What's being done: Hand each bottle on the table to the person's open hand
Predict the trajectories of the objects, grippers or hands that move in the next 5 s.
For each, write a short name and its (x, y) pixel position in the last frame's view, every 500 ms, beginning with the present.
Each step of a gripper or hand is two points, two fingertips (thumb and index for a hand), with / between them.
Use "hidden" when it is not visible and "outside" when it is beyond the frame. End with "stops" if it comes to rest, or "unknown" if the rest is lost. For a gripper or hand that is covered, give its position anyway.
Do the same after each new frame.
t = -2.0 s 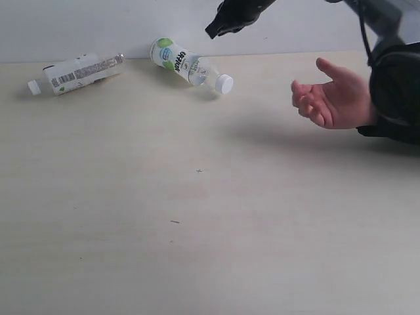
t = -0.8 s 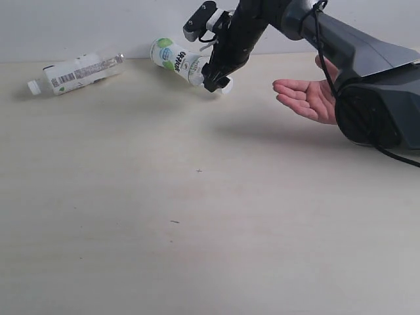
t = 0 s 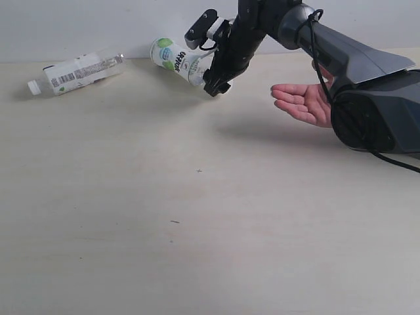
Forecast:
green-labelled plastic bottle: (189, 65) (189, 65) (189, 65) (188, 63) (188, 62) (192, 44) (215, 15) (266, 5) (306, 21) (315, 63) (315, 87)
person's hand: (315, 62)/(272, 87) (313, 63)/(270, 89) (311, 64)/(270, 90) (309, 65)/(269, 91) (307, 65)/(269, 91) (306, 66)/(269, 92) (307, 66)/(268, 92) (307, 66)/(267, 91) (307, 66)/(267, 91) (308, 66)/(268, 90) (313, 69)/(268, 89)
robot's right gripper: (213, 91)/(231, 68) (214, 89)/(232, 67) (216, 94)/(234, 72) (217, 93)/(232, 75) (217, 87)/(230, 74) (218, 65)/(233, 53) (237, 48)/(253, 37) (269, 20)/(289, 11) (325, 52)/(353, 45) (325, 116)/(353, 114) (318, 136)/(345, 134)

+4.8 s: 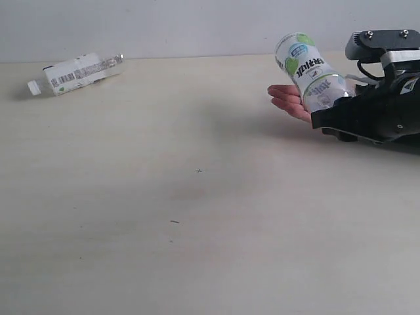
green-labelled plastic bottle: (317, 83) (313, 94) (314, 90) (314, 90) (317, 102) (320, 117) (330, 108) hidden hidden hidden hidden
person's hand: (310, 67)/(268, 89) (318, 71)/(266, 89) (319, 72)/(267, 88) (320, 73)/(268, 87) (321, 75)/(270, 87) (322, 77)/(272, 87) (325, 71)/(274, 83) outside outside outside outside
robot's right gripper: (321, 128)/(349, 126) (316, 138)/(342, 136) (315, 135)/(341, 133) (311, 142)/(344, 139) (315, 129)/(339, 126) (320, 117)/(333, 115) (317, 98)/(346, 96) (323, 77)/(355, 74) outside outside outside

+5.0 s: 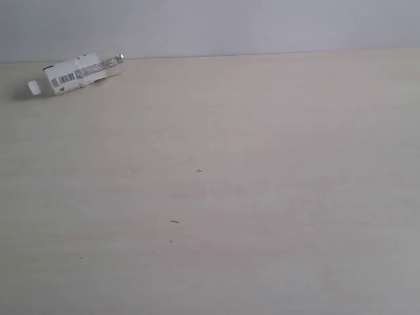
person's hand: outside (325, 85)/(291, 91) (308, 90)/(276, 95) (282, 98)/(253, 102) (283, 96)/(254, 99) stops
robot's left gripper: outside outside outside outside outside outside outside (57, 17)/(57, 17) (43, 41)/(43, 42) (67, 33)/(67, 33) (53, 31)/(53, 31)

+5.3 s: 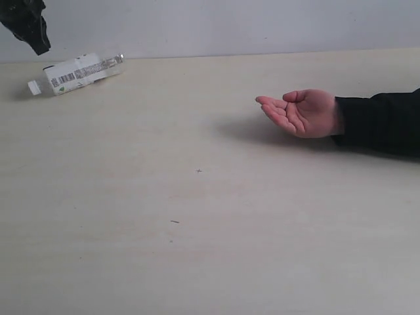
clear bottle with white barcode label: (77, 74) (77, 74) (77, 74) (77, 74) (77, 74) (76, 74) (71, 54) (77, 61) (182, 103) (299, 108) (319, 102)
person's hand: (283, 97)/(256, 99) (283, 97)/(256, 99) (283, 97)/(256, 99) (283, 97)/(256, 100) (283, 97)/(255, 100) (283, 97)/(254, 101) (283, 97)/(254, 101) (283, 97)/(254, 101) (283, 98)/(254, 102) (284, 99)/(256, 103) (287, 101)/(261, 107)
robot's left gripper: (47, 47)/(48, 49) (40, 41)/(57, 69) (46, 54)/(66, 83) (53, 64)/(72, 92) (55, 64)/(74, 92) (56, 70)/(71, 90) (44, 58)/(63, 75) (48, 66)/(70, 82) (130, 121)/(172, 135) (285, 133)/(332, 129) (313, 125)/(355, 109)

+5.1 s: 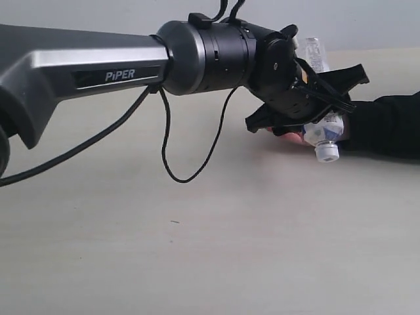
clear bottle with white barcode label: (319, 101) (318, 114) (310, 114) (310, 114) (312, 111) (315, 109) hidden hidden hidden hidden hidden
person's hand: (287, 102)/(262, 108) (290, 104)/(266, 110) (290, 101)/(266, 109) (293, 98)/(268, 109) (302, 94)/(276, 108) (316, 91)/(283, 102) outside outside outside outside outside
robot's left gripper: (306, 127)/(346, 110) (307, 140)/(343, 121) (299, 141)/(333, 120) (296, 145)/(336, 120) (292, 149)/(344, 125) (299, 122)/(361, 108) (293, 79)/(294, 79) (172, 40)/(173, 40) (115, 32)/(115, 32) (114, 34)/(114, 34) outside

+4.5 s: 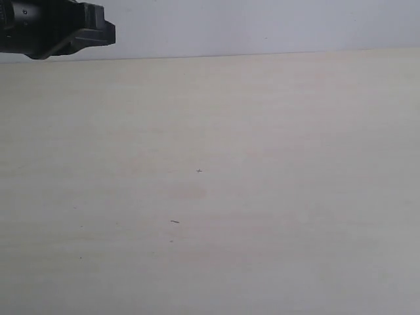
robot's left gripper: (114, 34)/(114, 34) outside outside outside outside outside outside outside outside outside outside

